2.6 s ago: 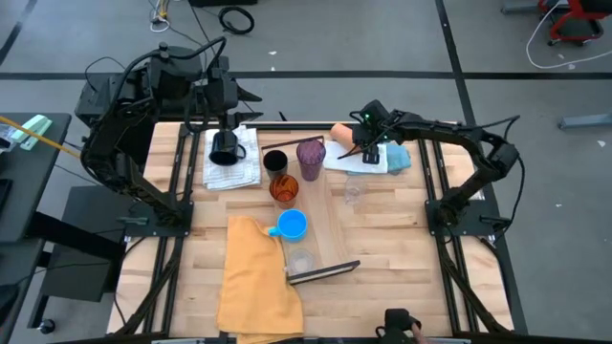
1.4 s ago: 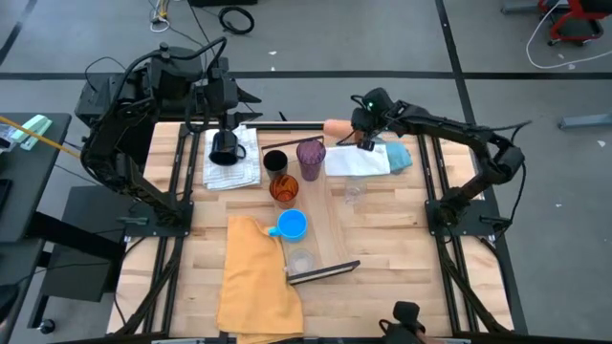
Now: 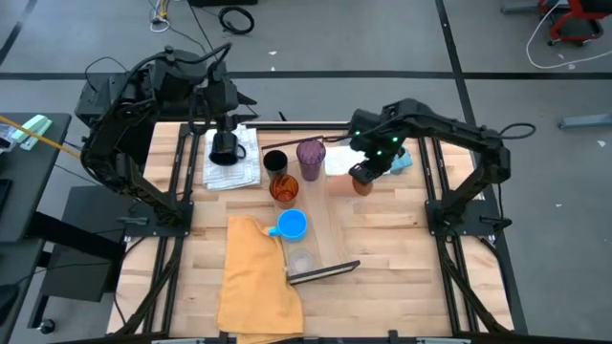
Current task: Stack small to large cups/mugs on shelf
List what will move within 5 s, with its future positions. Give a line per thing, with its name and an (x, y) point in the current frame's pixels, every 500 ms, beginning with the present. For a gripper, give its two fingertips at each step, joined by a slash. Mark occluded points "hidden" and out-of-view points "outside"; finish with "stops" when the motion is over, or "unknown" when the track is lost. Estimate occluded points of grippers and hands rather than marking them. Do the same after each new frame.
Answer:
peach plastic cup: (349, 185) (329, 175) (324, 180) (325, 186) (328, 192) (329, 195) (327, 193) (321, 191) stops
robot's left gripper: (256, 103)/(258, 116) (243, 108)/(244, 119) (227, 104)/(229, 116) (224, 103)/(225, 116) stops
robot's right gripper: (367, 182)/(367, 181) (346, 174)/(346, 174) (341, 182)/(341, 182) (337, 181)/(337, 181) (347, 199)/(347, 199) (347, 195)/(347, 195) (343, 193)/(343, 193) (334, 192)/(334, 192) (333, 190)/(333, 190) (328, 188)/(330, 188) (328, 189)/(330, 189)

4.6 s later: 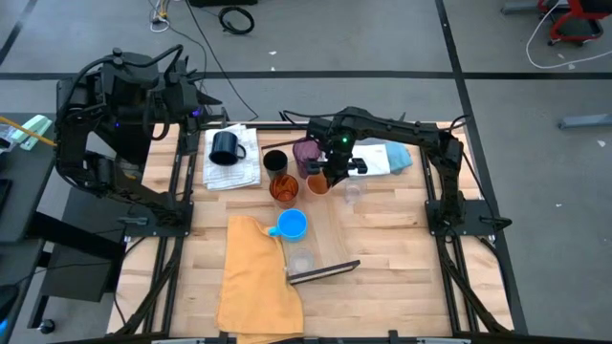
robot's left gripper: (222, 103)/(224, 116) (222, 103)/(224, 116) (222, 103)/(224, 116) (222, 103)/(224, 117) (221, 103)/(224, 118) (222, 108)/(223, 124) (234, 117)/(232, 134) (245, 116)/(244, 131) (247, 106)/(255, 115) (277, 99)/(281, 110) (228, 86)/(235, 91)
robot's right gripper: (328, 188)/(330, 188) (328, 190)/(329, 190) (325, 190)/(330, 190) (323, 188)/(328, 188) (321, 180)/(327, 180) (333, 180)/(338, 178) (368, 171)/(372, 167) (396, 181)/(397, 176) (424, 166)/(424, 160) (421, 162)/(421, 157) (417, 158)/(418, 153)

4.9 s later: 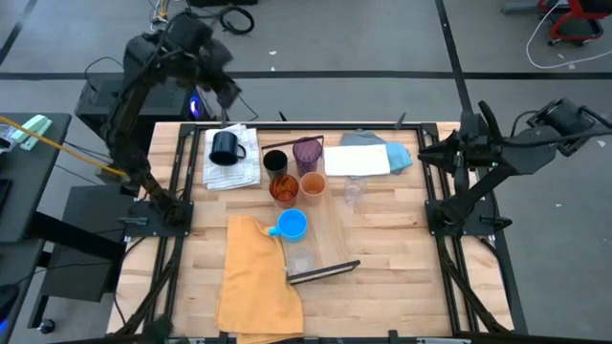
robot's left gripper: (237, 87)/(243, 93) (217, 130)/(224, 140) (224, 141)/(228, 152) (220, 148)/(222, 160) (217, 143)/(220, 154) (215, 146)/(219, 156) (213, 146)/(217, 157) (214, 144)/(221, 160) (223, 146)/(228, 164) (222, 140)/(227, 157) (222, 141)/(223, 146)

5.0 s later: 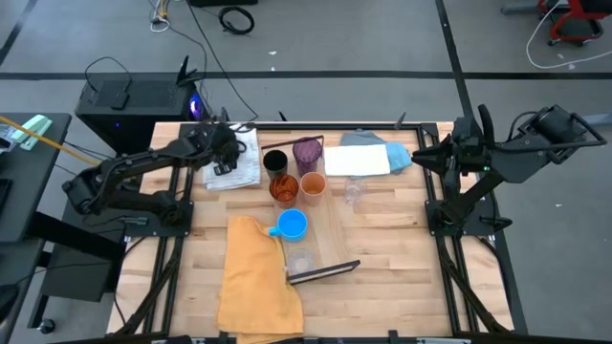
navy blue mug: (227, 146) (227, 139) (228, 131) (258, 142) (289, 152) (309, 158) (313, 158) (315, 158) (314, 157) (317, 153) (333, 144)
robot's left gripper: (222, 141)/(223, 146) (220, 139)/(221, 140) (220, 116)/(221, 117) (223, 98)/(224, 99) (278, 140)/(278, 142) (298, 141)/(298, 142) (302, 140)/(302, 142) (303, 139)/(304, 140) (304, 137)/(304, 140) (307, 126)/(309, 140) (283, 93)/(286, 107)
robot's right gripper: (412, 160)/(413, 155) (411, 159)/(413, 155) (412, 160)/(413, 155) (398, 161)/(398, 153) (361, 158)/(364, 138) (343, 172)/(344, 151) (334, 168)/(335, 149) (333, 164)/(334, 153) (333, 162)/(333, 156) (334, 161)/(335, 156) (354, 152)/(355, 147)

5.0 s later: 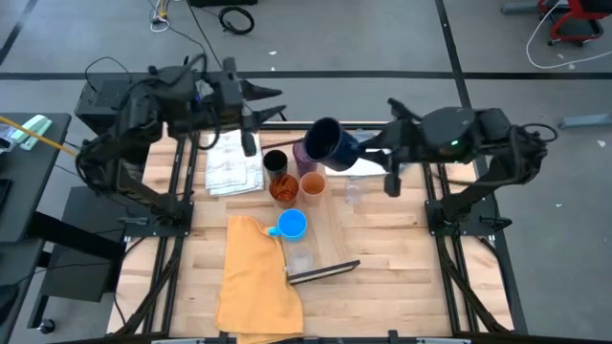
navy blue mug: (333, 144) (379, 131) (426, 117) (457, 112) (390, 145) (355, 174) (344, 187) (339, 195) (335, 201) (331, 204) (338, 202)
robot's left gripper: (283, 93)/(286, 107) (276, 89)/(280, 101) (276, 90)/(280, 102) (276, 88)/(280, 98) (276, 87)/(280, 98) (276, 87)/(280, 99) (277, 87)/(280, 98) (277, 86)/(280, 98) (276, 84)/(279, 96) stops
robot's right gripper: (354, 152)/(355, 147) (385, 130)/(385, 125) (454, 115)/(452, 108) (480, 127)/(478, 120) (413, 156)/(411, 151) (377, 178)/(376, 175) (367, 190)/(366, 186) (363, 200)/(362, 196) (356, 204)/(355, 201) (352, 208)/(351, 204) (358, 206)/(357, 203)

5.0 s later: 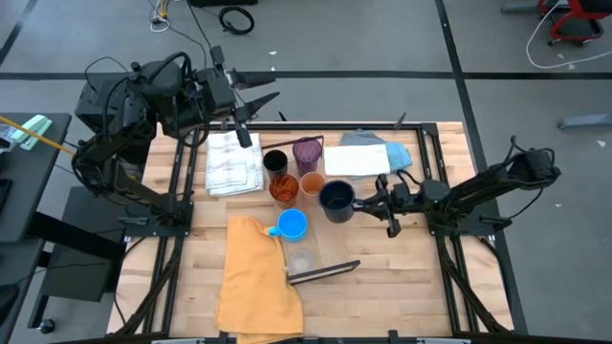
navy blue mug: (338, 202) (333, 204) (332, 212) (333, 217) (332, 222) (330, 226) stops
robot's right gripper: (358, 206)/(357, 203) (352, 210)/(352, 207) (352, 218)/(351, 215) (353, 219)/(353, 216) (353, 224)/(352, 221) (352, 231)/(351, 228) (348, 235)/(347, 231) (347, 231)/(346, 226) (355, 234)/(352, 227) (342, 211)/(340, 203) (339, 205)/(338, 196)

